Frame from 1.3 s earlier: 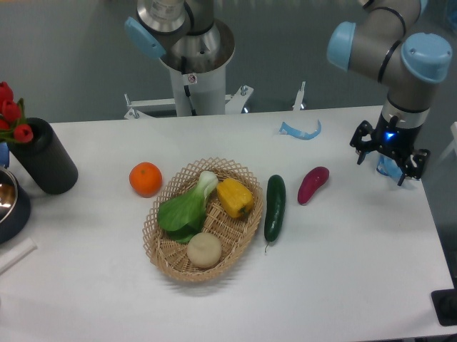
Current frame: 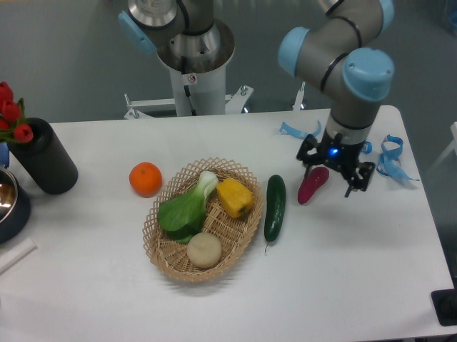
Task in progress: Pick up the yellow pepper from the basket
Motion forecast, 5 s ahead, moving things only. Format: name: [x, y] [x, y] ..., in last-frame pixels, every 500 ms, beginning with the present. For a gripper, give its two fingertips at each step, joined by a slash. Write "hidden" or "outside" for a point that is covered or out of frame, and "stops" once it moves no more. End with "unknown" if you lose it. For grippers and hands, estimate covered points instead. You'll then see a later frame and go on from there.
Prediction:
black robot gripper: [306, 177]/[347, 197] [277, 180]/[320, 195] [249, 183]/[293, 194] [221, 187]/[266, 192] [221, 192]/[264, 190] [220, 197]/[261, 192] [220, 201]/[259, 194] [219, 204]/[258, 196] [217, 205]/[255, 198] [220, 205]/[252, 199] [226, 208]/[255, 202]

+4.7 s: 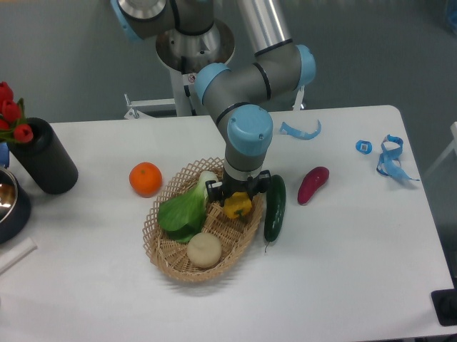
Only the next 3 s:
yellow pepper: [236, 199] [243, 204] [267, 211] [291, 219] [336, 213] [373, 199] [388, 185]
black robot gripper: [222, 205]/[251, 199] [228, 209]/[257, 203] [252, 213]/[282, 208] [276, 217]/[308, 212] [320, 214]/[353, 209] [356, 199]/[390, 199] [371, 183]/[406, 190]

